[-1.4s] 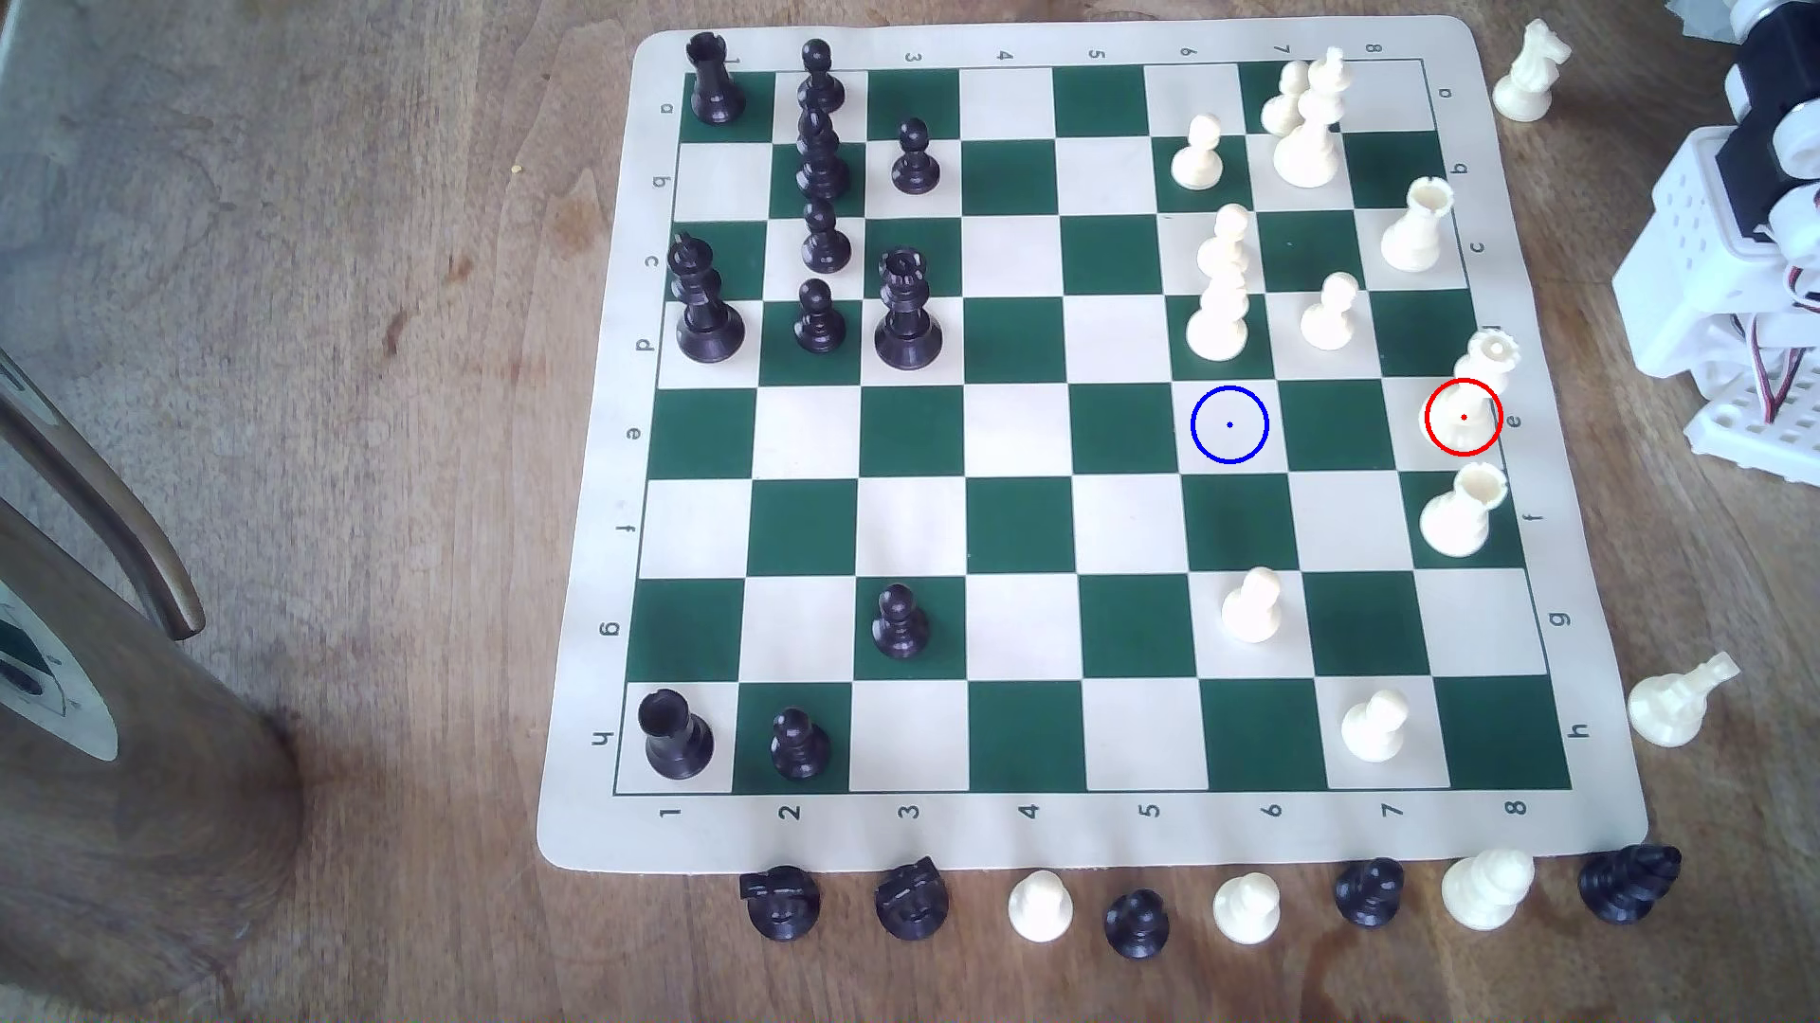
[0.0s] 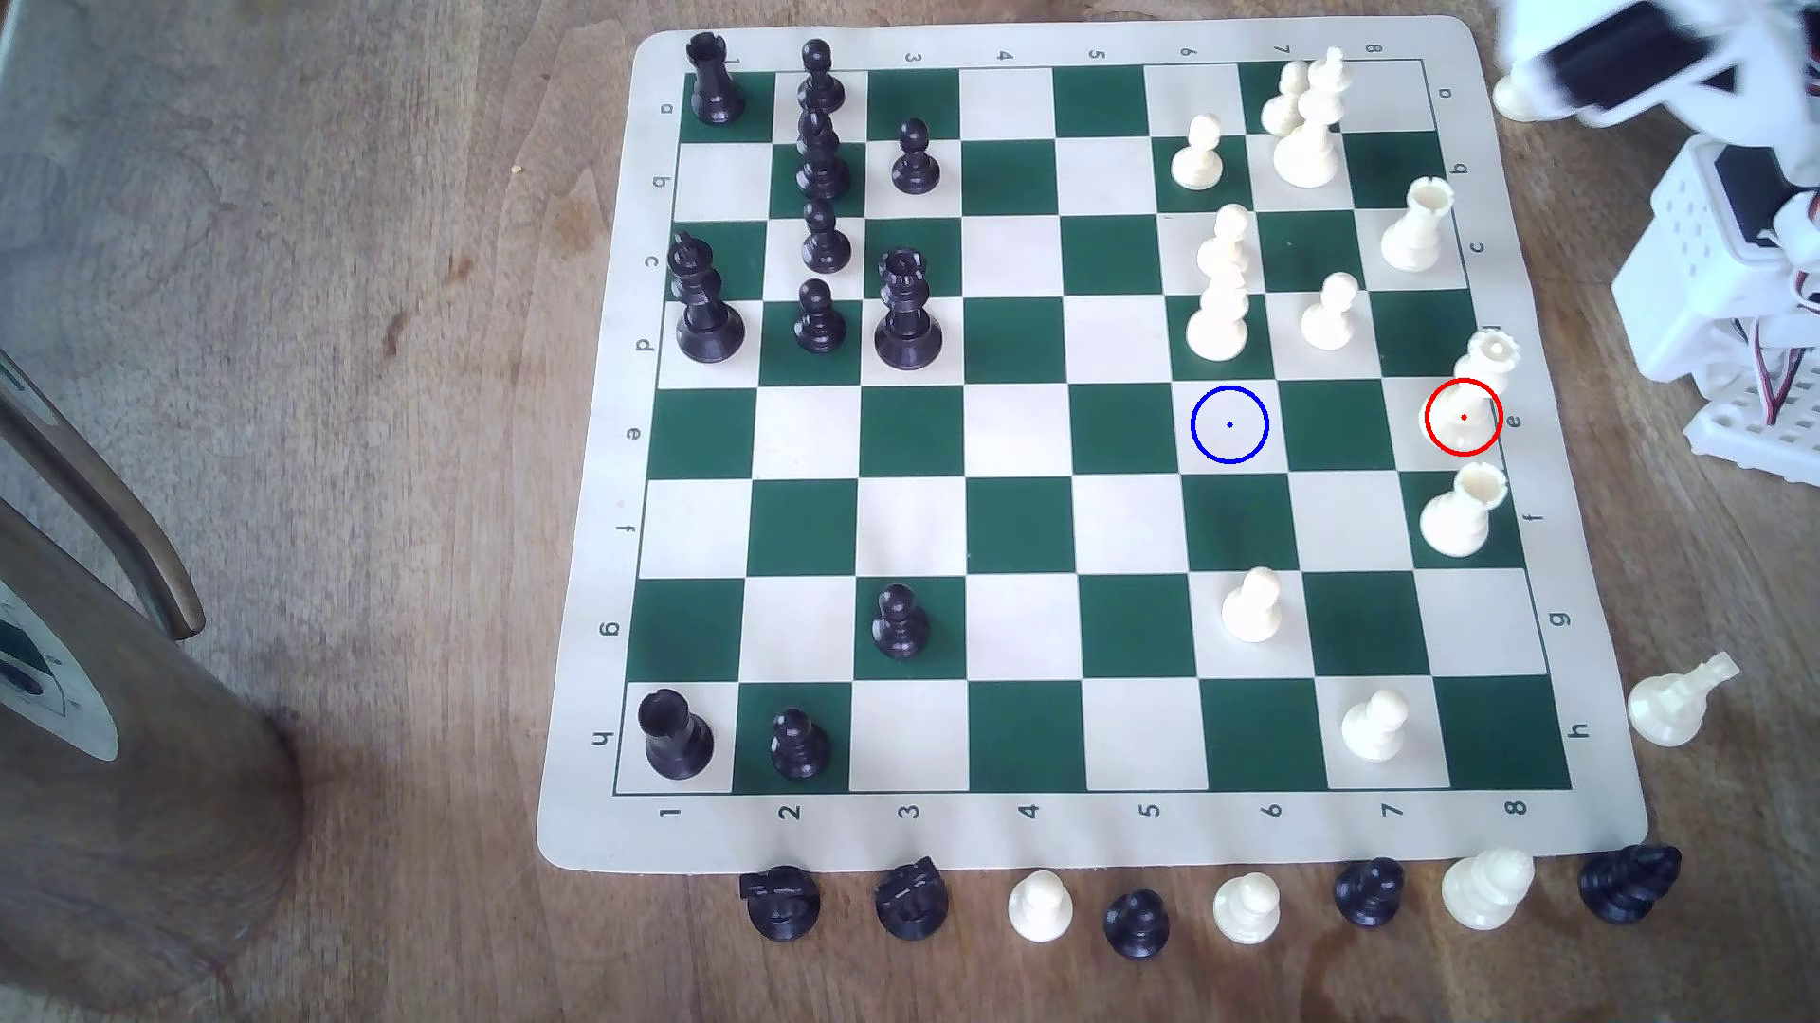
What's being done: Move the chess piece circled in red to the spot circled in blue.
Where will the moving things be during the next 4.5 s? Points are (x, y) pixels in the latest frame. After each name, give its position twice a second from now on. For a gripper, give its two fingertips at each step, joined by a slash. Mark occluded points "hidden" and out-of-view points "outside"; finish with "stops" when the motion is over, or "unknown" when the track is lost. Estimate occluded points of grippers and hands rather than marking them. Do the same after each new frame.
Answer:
white chess queen: (1470, 392) (1470, 392) (1470, 392) (1470, 392) (1470, 392) (1472, 391) (1476, 389) (1348, 353) (1217, 361) (1231, 385)
gripper: outside (1274, 196)/(1275, 170) (1462, 251)/(1463, 207) (1499, 350)/(1498, 294) (1494, 379)/(1491, 323) (1485, 394)/(1482, 349) (1494, 390)/(1493, 372) (1424, 310)/(1422, 291) (1231, 374)/(1231, 355) (1232, 402)/(1233, 384)

